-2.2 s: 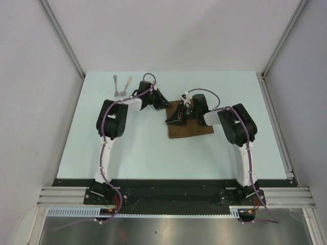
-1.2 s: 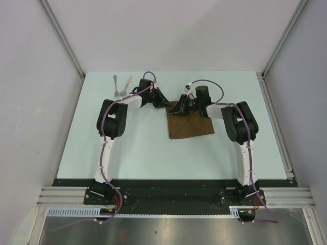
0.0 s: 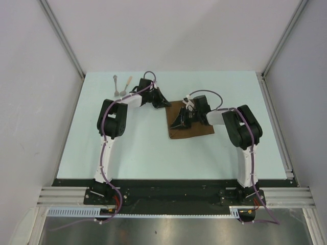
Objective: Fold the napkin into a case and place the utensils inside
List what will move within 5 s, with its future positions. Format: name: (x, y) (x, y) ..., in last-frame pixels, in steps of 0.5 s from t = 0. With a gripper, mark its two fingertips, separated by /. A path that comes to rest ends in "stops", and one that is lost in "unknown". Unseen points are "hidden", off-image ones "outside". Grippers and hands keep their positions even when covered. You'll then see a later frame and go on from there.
robot's left gripper: (170, 105)/(170, 105) (165, 100)/(171, 96) (161, 104)/(168, 100) (158, 115)/(168, 111) (164, 111)/(172, 108) (166, 110)/(173, 108) (170, 109)/(172, 108) stops
robot's right gripper: (170, 127)/(171, 128) (190, 123)/(196, 126) (207, 131)/(216, 137) (212, 128)/(213, 128) (218, 127)/(225, 130) (207, 125)/(218, 127) (180, 130)/(192, 127) (172, 138)/(176, 135) (173, 136)/(179, 133) (173, 135)/(179, 132) (175, 139)/(180, 136)

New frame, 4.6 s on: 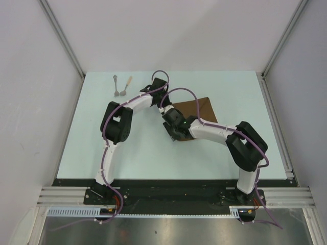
brown cloth napkin: (194, 119) (194, 119) (187, 124) (179, 129) (137, 122) (144, 130) (161, 134) (165, 134) stops
robot's left gripper: (172, 108)/(172, 108) (172, 108)/(172, 108) (172, 108)/(172, 108) (161, 109)/(161, 109) (136, 89)/(136, 89) (160, 106)/(160, 106) (186, 115)/(189, 114) (183, 107)/(191, 108) (175, 140)/(182, 142) (175, 147)/(183, 150) (177, 150)/(178, 150)
robot's right gripper: (174, 136)/(179, 133) (175, 138)/(178, 136) (177, 136)/(177, 136) (161, 140)/(161, 140) (127, 127)/(127, 127) (156, 144)/(156, 144) (181, 153)/(182, 154) (190, 134)/(199, 138) (191, 121)/(196, 123) (191, 122)/(192, 123) (193, 123)/(193, 123)

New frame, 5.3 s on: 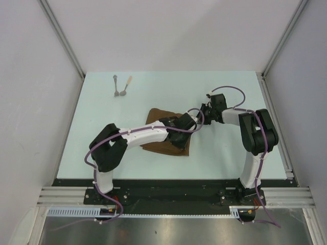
robot's left gripper: (183, 148)/(183, 148) (187, 151)/(187, 151) (187, 146)/(194, 148) (191, 115)/(191, 115) (193, 120)/(193, 120) (196, 114)/(196, 113) (166, 109)/(172, 106) (150, 114)/(157, 112) (150, 114)/(155, 112) (152, 113)/(152, 113) (148, 114)/(152, 112)
robot's right gripper: (193, 122)/(193, 122) (194, 122)/(194, 122) (196, 122)/(198, 124) (190, 136)/(190, 136) (183, 149)/(183, 149) (187, 151)/(187, 151) (187, 149)/(187, 149) (191, 117)/(198, 120) (191, 118)/(196, 121) (193, 119)/(193, 119) (194, 117)/(194, 117)

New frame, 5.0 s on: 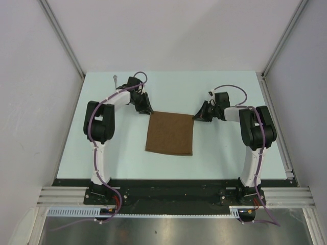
brown cloth napkin: (170, 133) (176, 130) (176, 130) (176, 130) (179, 129) (181, 128) (184, 127) (185, 127) stops
robot's left gripper: (149, 114)/(153, 112) (142, 123)/(152, 120) (155, 142)/(165, 140) (154, 131)/(165, 129) (150, 109)/(159, 105) (151, 116)/(159, 113) (152, 115)/(161, 112) (142, 117)/(151, 112) (135, 125)/(145, 119) (134, 126)/(143, 120) (137, 127)/(147, 120)
robot's right gripper: (194, 118)/(194, 118) (195, 111)/(203, 114) (194, 136)/(203, 139) (197, 136)/(197, 136) (198, 130)/(204, 132) (197, 117)/(200, 118) (204, 112)/(209, 113) (181, 114)/(194, 114) (161, 123)/(170, 122) (162, 126)/(168, 126) (165, 126)/(165, 126)

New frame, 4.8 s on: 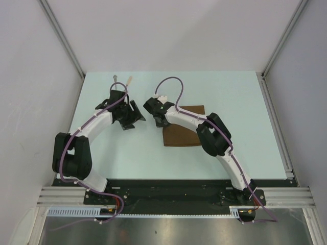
brown cloth napkin: (185, 127) (188, 128) (192, 128) (194, 127) stops
robot's left gripper: (134, 127)/(144, 120) (141, 124)/(151, 117) (156, 119)/(165, 113) (164, 115)/(171, 112) (170, 114)/(172, 113) (177, 113)/(179, 112) (180, 113)/(182, 112) (181, 113)/(183, 112) (182, 113)/(183, 113) (183, 114)/(184, 113) (185, 114)/(186, 113)
robot's right gripper: (165, 125)/(165, 125) (169, 125)/(169, 125) (178, 127)/(178, 127) (184, 124)/(184, 124) (187, 124)/(187, 124) (190, 125)/(190, 125) (190, 125)/(190, 125) (193, 122)/(197, 124) (190, 131)/(198, 133) (194, 139)/(196, 140) (195, 141)/(195, 141)

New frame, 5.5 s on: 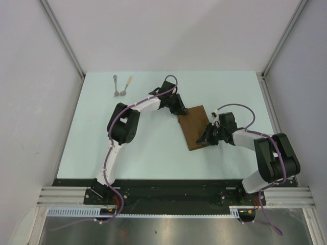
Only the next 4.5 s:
robot's right gripper: (197, 142)/(197, 142) (199, 143)/(199, 143) (200, 139)/(204, 140) (189, 129)/(190, 129) (181, 122)/(181, 122) (183, 129)/(183, 129) (187, 142)/(187, 143) (190, 145)/(190, 145) (187, 143)/(187, 143) (188, 147)/(188, 147)

